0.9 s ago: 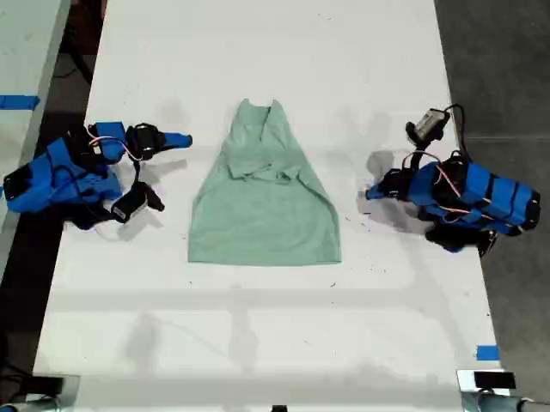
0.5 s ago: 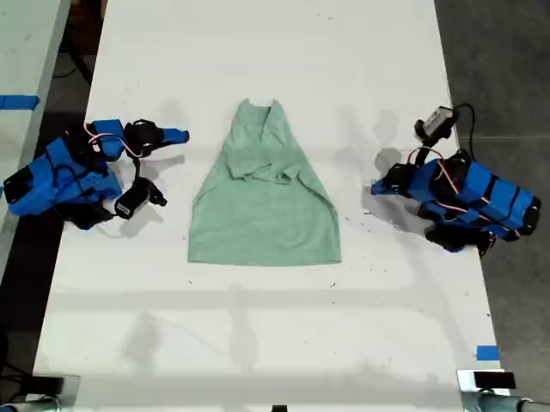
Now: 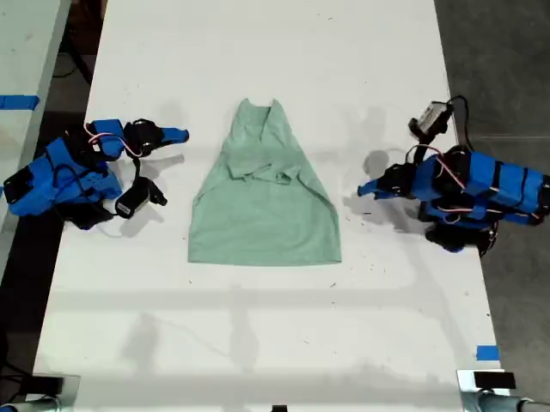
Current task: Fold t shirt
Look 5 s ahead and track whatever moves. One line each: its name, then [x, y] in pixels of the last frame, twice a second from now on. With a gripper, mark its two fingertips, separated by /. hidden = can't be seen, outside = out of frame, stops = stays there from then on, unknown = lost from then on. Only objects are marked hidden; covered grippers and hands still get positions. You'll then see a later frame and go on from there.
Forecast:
robot's right gripper: [375, 199]/[364, 195] [355, 219]/[339, 217] [340, 223]/[337, 223] [329, 214]/[328, 214] [280, 217]/[274, 218] [302, 210]/[289, 213] [361, 207]/[361, 207] [365, 200]/[365, 200] stops

